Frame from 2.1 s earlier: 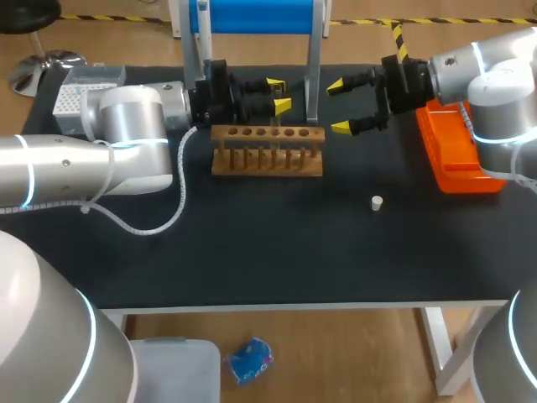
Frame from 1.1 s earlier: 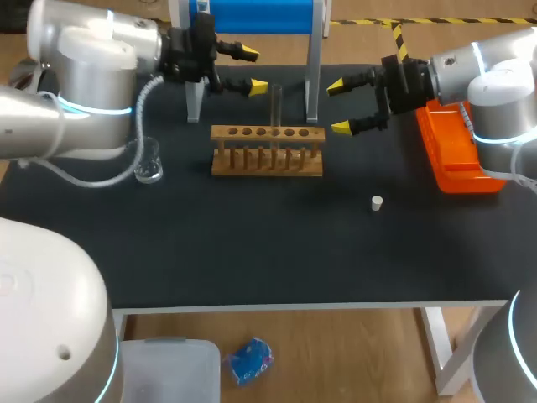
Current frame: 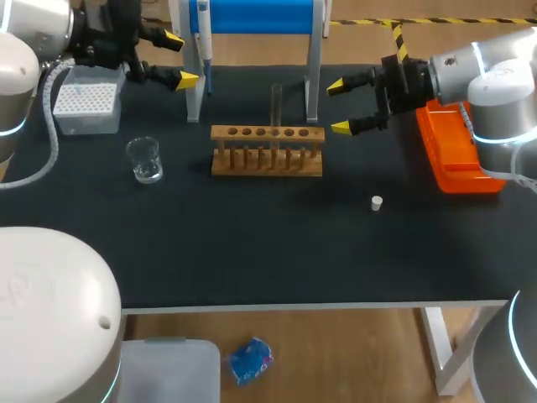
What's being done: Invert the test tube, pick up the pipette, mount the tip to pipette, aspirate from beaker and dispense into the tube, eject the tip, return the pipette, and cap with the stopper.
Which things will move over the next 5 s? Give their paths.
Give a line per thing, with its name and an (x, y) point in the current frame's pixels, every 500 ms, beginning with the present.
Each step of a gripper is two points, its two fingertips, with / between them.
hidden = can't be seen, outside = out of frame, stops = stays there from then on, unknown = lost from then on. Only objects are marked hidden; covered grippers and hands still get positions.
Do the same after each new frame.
robot's left gripper: (182, 46)/(195, 77) (60, 38)/(87, 59) (20, 58)/(55, 67) (22, 56)/(59, 66) (22, 56)/(59, 66) (37, 72)/(73, 78) (54, 89)/(91, 92) (59, 88)/(94, 91) (60, 86)/(89, 88) (73, 85)/(89, 85) (71, 84)/(87, 85)

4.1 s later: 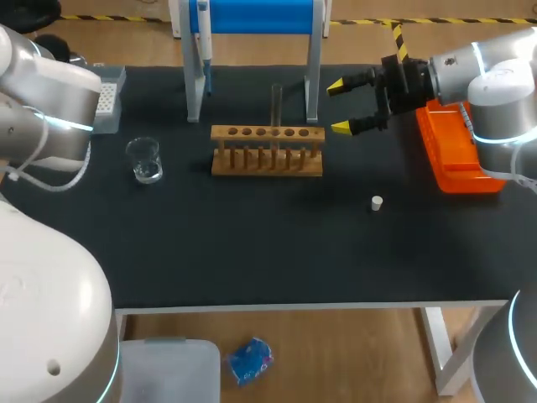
robot's left gripper: (60, 86)/(88, 88) (74, 84)/(89, 85) (72, 86)/(87, 86) (71, 87)/(85, 87) (76, 88)/(79, 88) (76, 84)/(79, 84) (72, 74)/(75, 74) (70, 63)/(73, 64) (91, 43)/(94, 43) (152, 48)/(155, 49) (139, 43)/(141, 45)

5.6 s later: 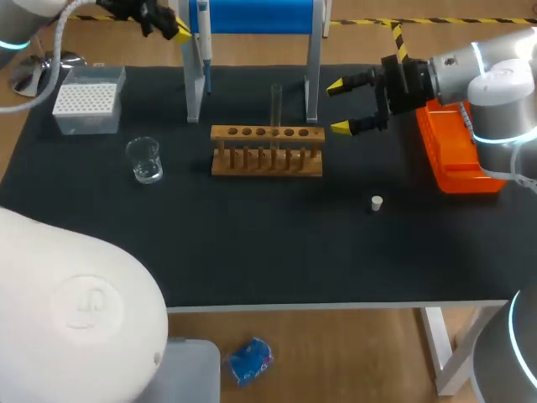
translucent blue pipette tip: (184, 51) (214, 55) (243, 60) (254, 74) (264, 100) (278, 135) stops
robot's left gripper: (187, 34)/(188, 36) (238, 47)/(238, 49) (255, 41)/(256, 44) (255, 43)/(256, 45) (269, 83)/(270, 85) (285, 125)/(286, 127) stops
robot's right gripper: (329, 128)/(325, 96) (329, 128)/(325, 96) (329, 128)/(325, 96) (329, 128)/(325, 96) (329, 128)/(325, 96) (329, 128)/(325, 96) (329, 128)/(325, 96) (331, 122)/(327, 89) (343, 146)/(332, 118) (314, 164)/(303, 131) (300, 162)/(290, 131)

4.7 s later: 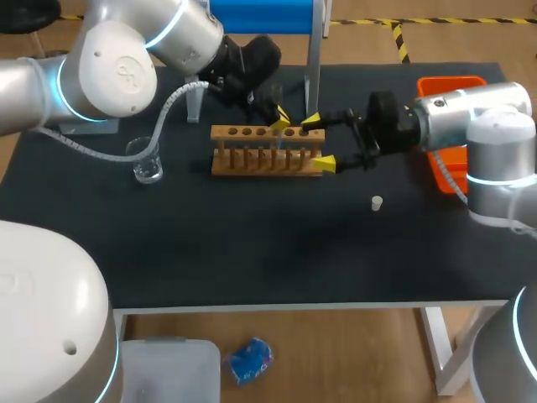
translucent blue pipette tip: (279, 138) (279, 138) (279, 138) (279, 138) (280, 138) (280, 137) (317, 134) (362, 137) (365, 142) stops
robot's left gripper: (287, 123)/(287, 125) (287, 123)/(288, 126) (287, 123)/(288, 126) (287, 124)/(288, 126) (287, 124)/(288, 126) (286, 121)/(288, 129) (284, 110)/(291, 140) (284, 110)/(291, 141) (284, 110)/(291, 141) (270, 102)/(282, 132) (191, 67)/(215, 92)
robot's right gripper: (309, 163)/(299, 130) (292, 163)/(282, 131) (275, 159)/(267, 128) (268, 145)/(266, 136) (270, 141)/(269, 136) (271, 139)/(270, 137) (307, 135)/(306, 133) (351, 138)/(351, 135) (353, 144)/(353, 142) stops

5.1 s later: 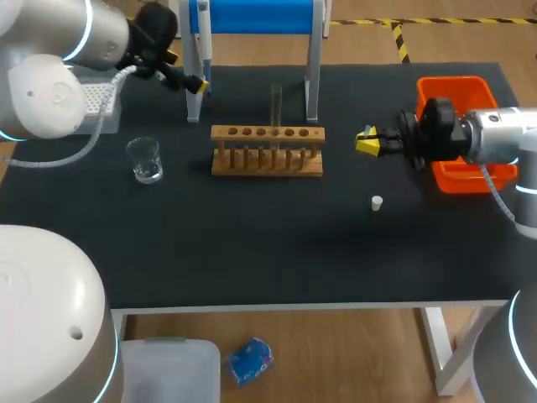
robot's left gripper: (178, 60)/(204, 84) (171, 58)/(199, 81) (176, 50)/(210, 66) (178, 33)/(216, 44) (185, 24)/(224, 30) (192, 24)/(232, 28) (192, 18)/(231, 19) (187, 16)/(226, 14) (187, 14)/(225, 13) (189, 13)/(226, 12) (202, 15)/(212, 14)

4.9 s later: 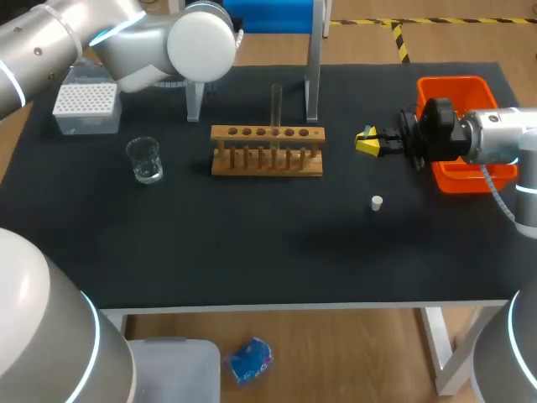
white and blue pipette: (208, 39) (210, 39) (207, 20) (203, 12) (194, 10) (183, 17) (190, 28) (198, 39) (214, 62) (228, 75) (237, 70)
robot's left gripper: (200, 15)/(214, 14) (202, 13)/(213, 13) outside outside outside outside outside (204, 8)/(202, 15) (224, 43)/(223, 51) (232, 55)/(232, 64) (238, 53)/(239, 62)

